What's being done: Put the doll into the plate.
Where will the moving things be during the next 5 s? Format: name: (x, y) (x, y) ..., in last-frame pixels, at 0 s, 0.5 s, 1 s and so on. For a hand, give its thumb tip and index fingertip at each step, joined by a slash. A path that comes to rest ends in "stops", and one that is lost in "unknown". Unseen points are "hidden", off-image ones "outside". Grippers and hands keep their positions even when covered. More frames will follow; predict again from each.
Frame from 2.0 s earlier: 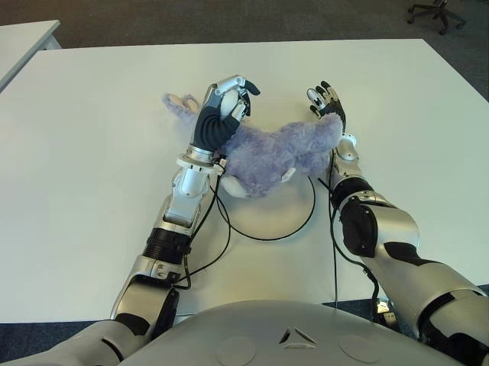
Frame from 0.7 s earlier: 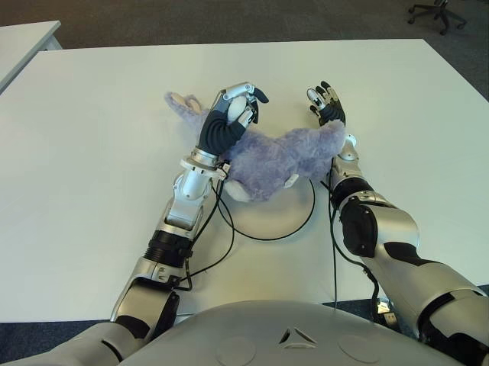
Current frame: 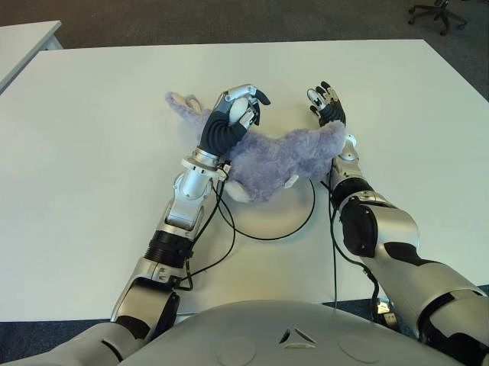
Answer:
left robot hand: (254, 110)/(269, 104) (254, 112)/(268, 107) (254, 114)/(270, 108) (256, 115)/(271, 110) (256, 116)/(271, 111) (256, 117)/(272, 112) (256, 118)/(272, 112) (256, 118)/(272, 113) stops

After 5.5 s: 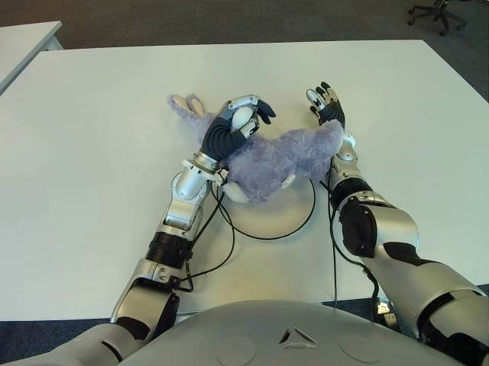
left robot hand: (256, 120)/(275, 117) (260, 116)/(274, 95) (262, 118)/(270, 84) (265, 124)/(268, 82) (268, 130)/(267, 79) (265, 140)/(268, 80) (262, 141)/(272, 76) (253, 138)/(269, 72) (227, 125)/(249, 59) (205, 116)/(229, 53) (198, 111)/(217, 48)

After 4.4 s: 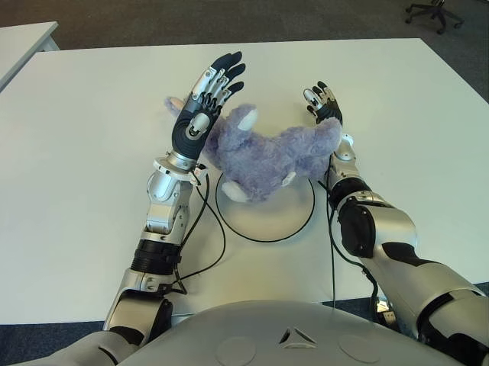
left robot hand: (206, 117)/(231, 54) (199, 111)/(219, 49) (196, 109)/(208, 45) (198, 104)/(204, 43) (200, 101)/(202, 38) (201, 100)/(199, 38) (195, 94)/(190, 36) (190, 91)/(179, 34) (184, 90)/(169, 30) (181, 94)/(162, 31) (179, 91)/(160, 32)

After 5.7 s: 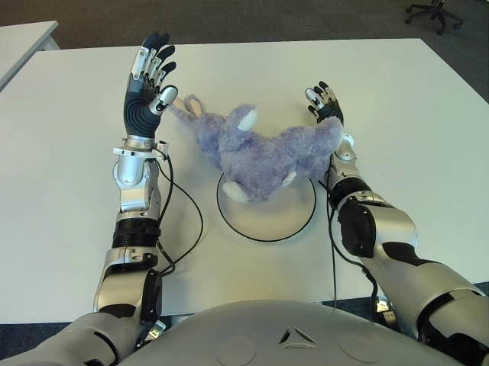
left robot hand: (175, 88)/(157, 33) (172, 84)/(155, 34) (170, 82)/(153, 36) (167, 81)/(151, 39) (168, 78)/(152, 38) (170, 79)/(154, 42) (174, 80)/(157, 46) (176, 80)/(159, 47) (178, 82)/(160, 50) (177, 83)/(160, 55) (176, 86)/(160, 61)

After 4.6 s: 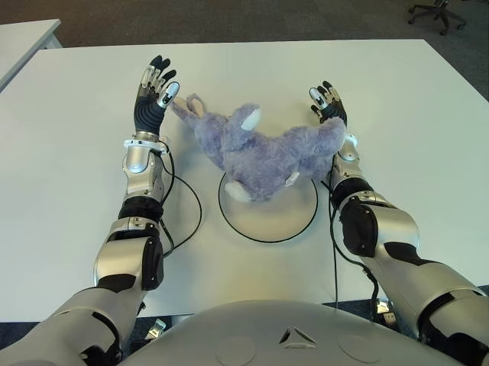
left robot hand: (177, 83)/(160, 56) (175, 86)/(159, 63) (174, 88)/(158, 67) (173, 88)/(157, 71) (172, 88)/(155, 73) (170, 88)/(153, 74) (171, 88)/(153, 76) (176, 92)/(156, 79) (181, 95)/(160, 81) stops

